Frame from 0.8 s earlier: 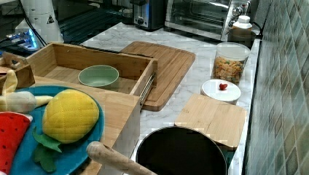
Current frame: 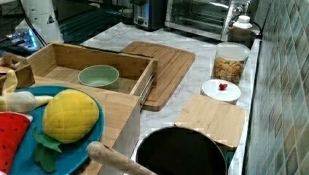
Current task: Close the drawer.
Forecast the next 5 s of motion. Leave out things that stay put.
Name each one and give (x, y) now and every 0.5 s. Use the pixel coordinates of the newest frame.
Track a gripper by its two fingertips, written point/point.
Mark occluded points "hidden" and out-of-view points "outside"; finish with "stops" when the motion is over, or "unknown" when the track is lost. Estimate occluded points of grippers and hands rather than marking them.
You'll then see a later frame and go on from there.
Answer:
wooden drawer: (92, 76) (92, 76) (92, 76) (92, 76) (92, 76) (91, 77) (90, 78) (87, 81) (78, 92) (71, 101) (68, 106)
black robot gripper: outside outside outside (147, 27)/(144, 26) (139, 39)/(136, 38) (129, 51)/(125, 50) (121, 54)/(117, 53) (113, 57)/(109, 56) (107, 66)/(102, 65) (101, 75)/(96, 73) (97, 80)/(92, 78)

